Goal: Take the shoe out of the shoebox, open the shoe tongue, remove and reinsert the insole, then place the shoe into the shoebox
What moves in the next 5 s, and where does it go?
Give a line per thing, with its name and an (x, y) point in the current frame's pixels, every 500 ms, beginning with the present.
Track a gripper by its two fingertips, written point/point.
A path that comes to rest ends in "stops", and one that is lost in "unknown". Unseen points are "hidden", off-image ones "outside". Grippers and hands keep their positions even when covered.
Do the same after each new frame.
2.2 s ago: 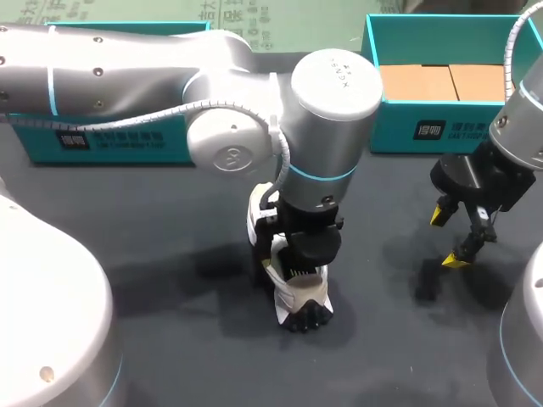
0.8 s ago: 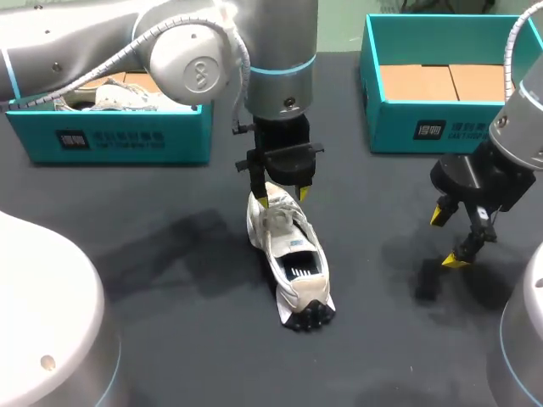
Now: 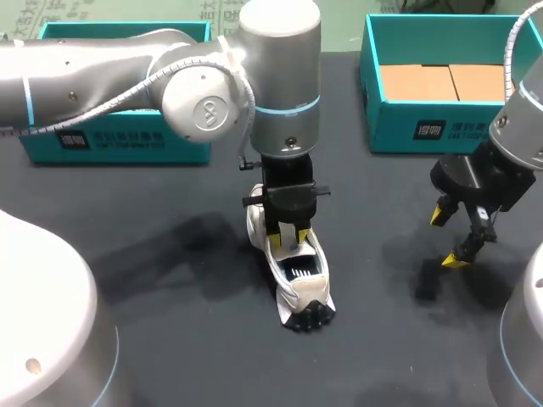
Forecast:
robot's left gripper: (296, 236)/(280, 239) (300, 237)/(284, 240) (305, 235)/(287, 238) (309, 217)/(263, 236) (308, 235)/(270, 261) (303, 242)/(287, 277) (311, 261)/(323, 302) (300, 263)/(330, 301) (306, 267)/(328, 306) (308, 287)/(328, 327) (308, 293)/(325, 329)

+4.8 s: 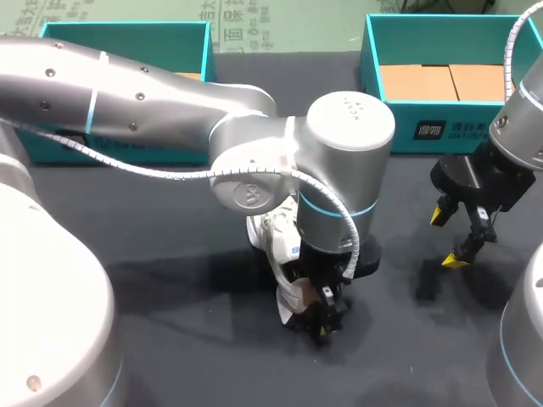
cream sneaker with black sole: (289, 257) (289, 257) (289, 252) (283, 234) (273, 205) (263, 176) (249, 144) (228, 106) (204, 72) (176, 44) (139, 19)
robot's left gripper: (309, 292)/(328, 329) (303, 293)/(319, 326) (302, 297)/(312, 320) (310, 298)/(314, 306) (298, 264)/(300, 272) (281, 226)/(283, 234) (284, 218)/(287, 227) (244, 154)/(246, 163) (226, 141)/(227, 150) (178, 81)/(179, 88) (151, 49)/(152, 56)

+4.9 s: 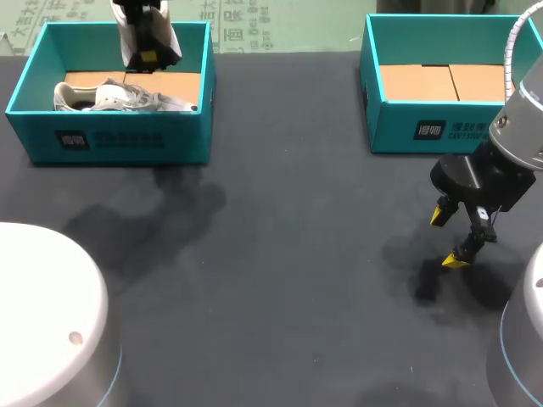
cream sneaker with black sole: (144, 20) (118, 14) (92, 8) (83, 6) (68, 5) (65, 3) (67, 6) (70, 7) (80, 10) (90, 14) (101, 20)
robot's left gripper: (150, 50)/(151, 57) (129, 38)/(130, 44) (88, 5)/(88, 10) outside/(80, 2) outside outside outside outside outside outside (34, 9)/(26, 7)

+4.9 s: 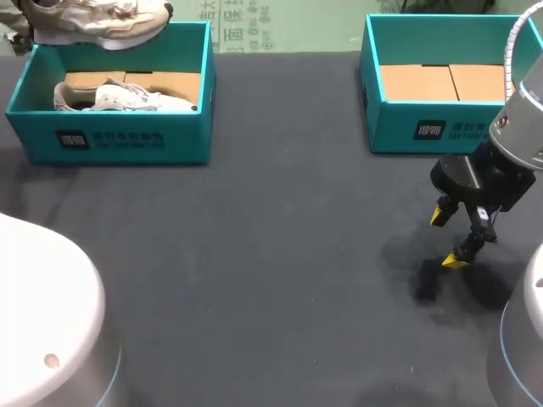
cream sneaker with black sole: (98, 17) (109, 31) (116, 47) (120, 52) (127, 61) (130, 66) stops
robot's left gripper: (30, 5)/(22, 4) (45, 22)/(37, 20) (53, 39)/(46, 37) (58, 44)/(51, 42) (67, 55)/(59, 53) (71, 63)/(63, 61) (75, 67)/(68, 65) (76, 72)/(69, 70) (81, 69)/(62, 65) (83, 47)/(58, 44) (86, 52)/(55, 47)

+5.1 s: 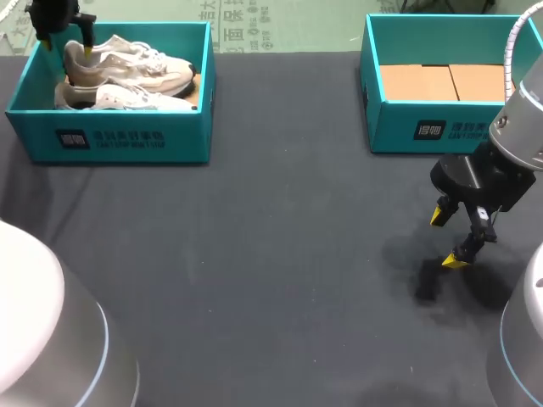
robot's left gripper: (85, 51)/(52, 46) (79, 36)/(39, 31) (64, 22)/(20, 19) (64, 24)/(21, 21) (60, 37)/(15, 35) (70, 63)/(25, 60) (73, 85)/(31, 81) (77, 99)/(37, 96) (82, 106)/(43, 104) (88, 111)/(48, 110) (82, 112)/(53, 112)

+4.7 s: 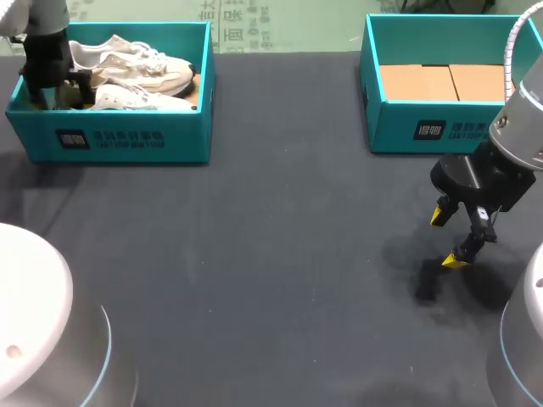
white sneaker with dark N logo: (124, 107) (127, 104) (130, 101) (128, 102) (122, 94) (114, 79) (106, 57) (100, 40) (99, 38) (110, 55) (130, 90)
robot's left gripper: (86, 111)/(48, 110) (82, 113)/(55, 112) (69, 113)/(61, 113) (66, 112)/(58, 112) (62, 105)/(54, 104) (52, 91)/(44, 90) (37, 61)/(29, 60) (21, 33)/(12, 32) (15, 37)/(5, 35) (25, 53)/(16, 52) (57, 109)/(47, 107)

